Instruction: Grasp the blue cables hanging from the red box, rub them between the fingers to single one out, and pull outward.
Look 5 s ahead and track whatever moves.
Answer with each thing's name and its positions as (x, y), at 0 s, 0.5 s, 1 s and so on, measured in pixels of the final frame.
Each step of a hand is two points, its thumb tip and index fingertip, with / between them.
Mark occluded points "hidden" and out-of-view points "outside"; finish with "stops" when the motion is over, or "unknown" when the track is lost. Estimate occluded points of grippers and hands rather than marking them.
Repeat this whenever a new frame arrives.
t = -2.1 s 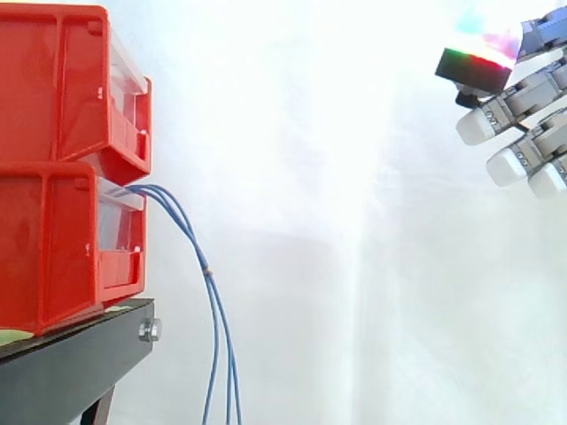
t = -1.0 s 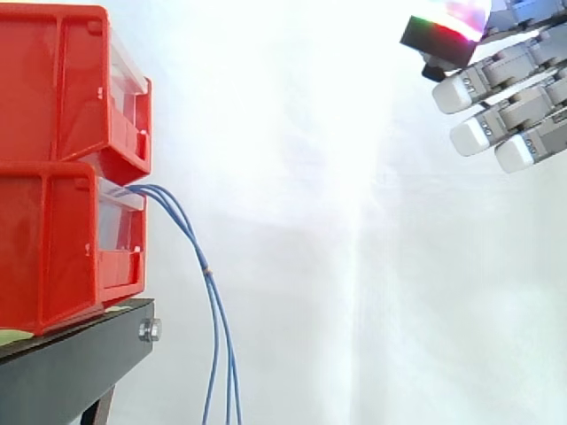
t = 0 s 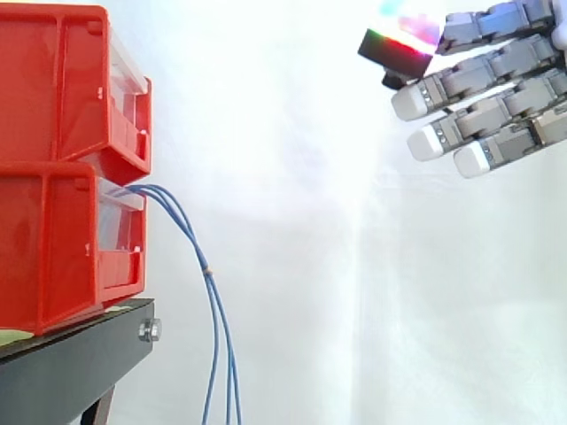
five-fingered robot hand: (496, 0)/(375, 14) (478, 0)/(363, 66) (461, 11)/(331, 133) (427, 57)/(311, 172) (409, 82)/(297, 185) (391, 107)/(285, 199) (369, 143)/(263, 229) (351, 176)/(245, 253) (346, 180)/(247, 257) (340, 191)/(248, 277) (314, 206)/(222, 296)

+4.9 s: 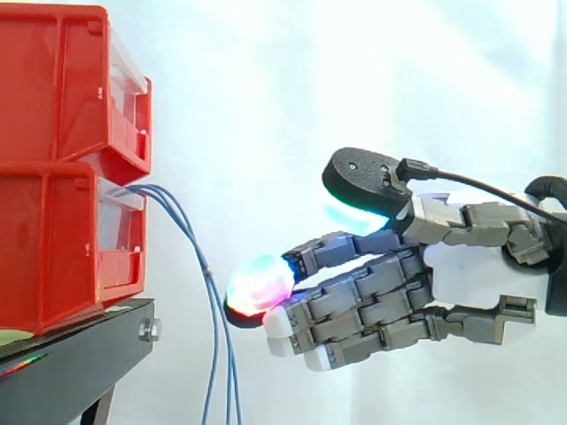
bundle of blue cables: (209, 276) (209, 276) (209, 276) (205, 273) (208, 272) (229, 260) (245, 258) (237, 270) (232, 273) (229, 274) (225, 274)
five-fingered robot hand: (323, 204)/(231, 293) (277, 213)/(187, 306) (271, 189)/(160, 289) (268, 187)/(146, 288) (256, 212)/(140, 314) (243, 184)/(140, 276) (240, 175)/(152, 251) (241, 228)/(164, 298) (237, 247)/(167, 314) (232, 253)/(168, 320) (228, 259)/(168, 325)

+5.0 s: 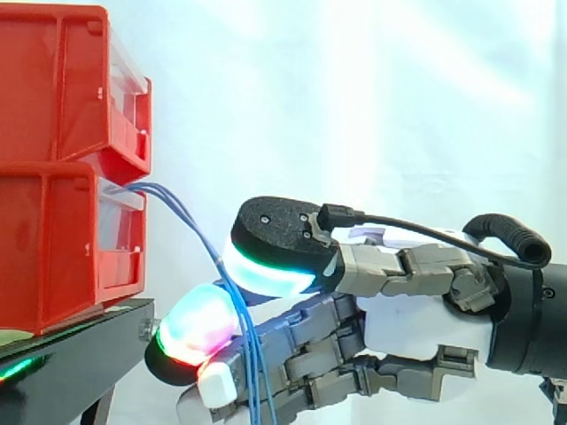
bundle of blue cables: (225, 274) (222, 274) (226, 273) (233, 270) (238, 270) (249, 273) (253, 257) (255, 251) (266, 254) (278, 245) (280, 239)
five-fingered robot hand: (228, 259)/(168, 325) (222, 251)/(169, 316) (217, 246)/(167, 312) (216, 232)/(168, 304) (218, 230)/(173, 303) (237, 249)/(200, 317) (230, 222)/(192, 282) (226, 211)/(184, 260) (240, 209)/(200, 270) (254, 212)/(215, 263) (254, 201)/(213, 252)

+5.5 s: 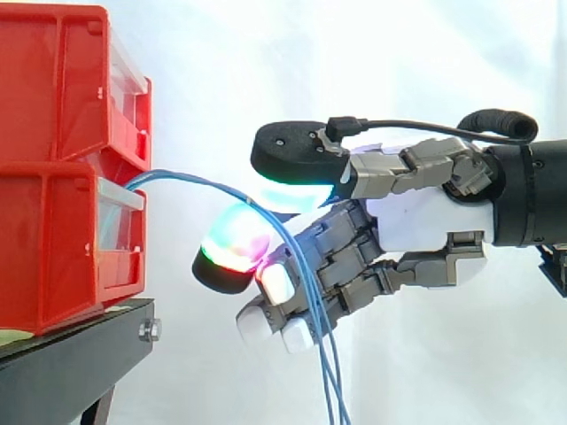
bundle of blue cables: (283, 232) (286, 223) (283, 212) (284, 200) (286, 193) (285, 193) (287, 190) (294, 187) (293, 187) (286, 188) (280, 189)
five-fingered robot hand: (254, 189)/(211, 242) (251, 175)/(216, 236) (246, 177)/(218, 224) (247, 166)/(219, 212) (246, 143)/(221, 205) (244, 160)/(224, 205) (244, 163)/(225, 199) (260, 186)/(223, 190) (263, 187)/(221, 189) (253, 168)/(219, 194) (246, 155)/(217, 198)

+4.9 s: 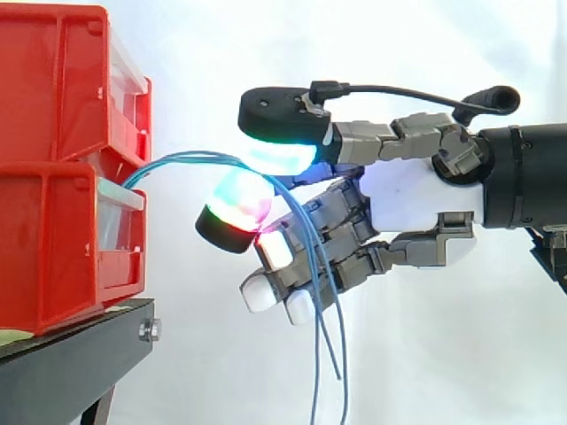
bundle of blue cables: (280, 189) (281, 191) (292, 208) (292, 213) (291, 218) (294, 228) (306, 219) (310, 212) (299, 224) stops
five-fingered robot hand: (245, 153)/(217, 198) (247, 164)/(218, 197) (275, 201)/(238, 213) (306, 250)/(253, 238) (299, 220)/(252, 246) (283, 213)/(257, 252) (308, 230)/(281, 251) (329, 258)/(282, 245) (315, 218)/(273, 258) (303, 205)/(272, 264) (309, 221)/(279, 259)

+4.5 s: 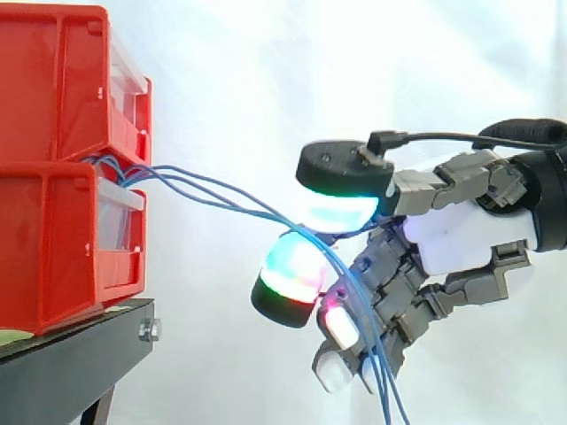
bundle of blue cables: (297, 227) (300, 226) (305, 217) (311, 206) (309, 209) (276, 226) (270, 231) (273, 232) stops
five-fingered robot hand: (303, 205)/(272, 264) (309, 221)/(279, 259) (319, 222)/(285, 246) (329, 219)/(290, 232) (337, 227)/(286, 238) (328, 204)/(285, 242) (330, 217)/(285, 244) (337, 241)/(285, 245) (329, 220)/(286, 246) (316, 203)/(286, 249) (315, 213)/(286, 251)

